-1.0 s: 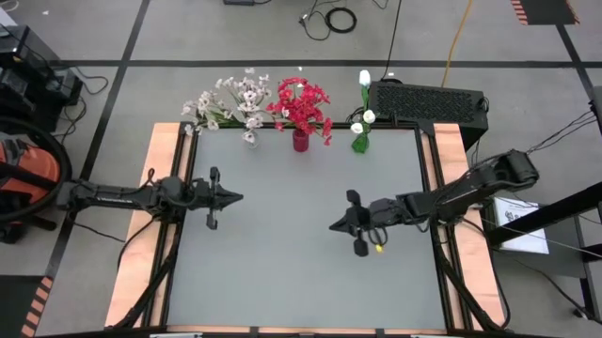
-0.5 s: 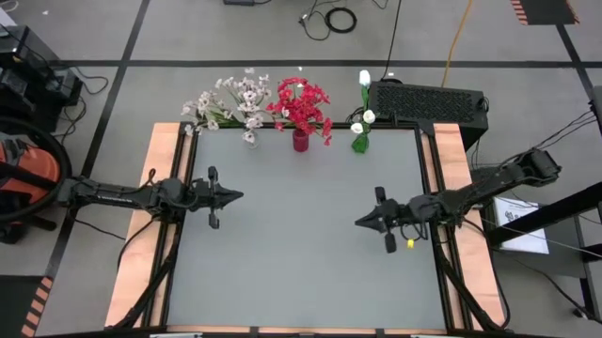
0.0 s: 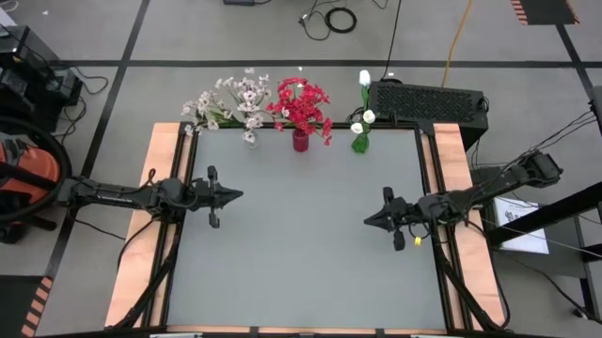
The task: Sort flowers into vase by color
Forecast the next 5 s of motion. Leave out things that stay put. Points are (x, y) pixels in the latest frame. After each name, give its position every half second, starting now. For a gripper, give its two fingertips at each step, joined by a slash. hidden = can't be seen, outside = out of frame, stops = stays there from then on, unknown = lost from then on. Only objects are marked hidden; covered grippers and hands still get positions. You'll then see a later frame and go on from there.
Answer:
robot's right gripper: (364, 222)/(364, 222) (370, 219)/(370, 219) (378, 206)/(378, 206) (375, 201)/(375, 201) (377, 200)/(377, 200) (378, 198)/(378, 198) stops

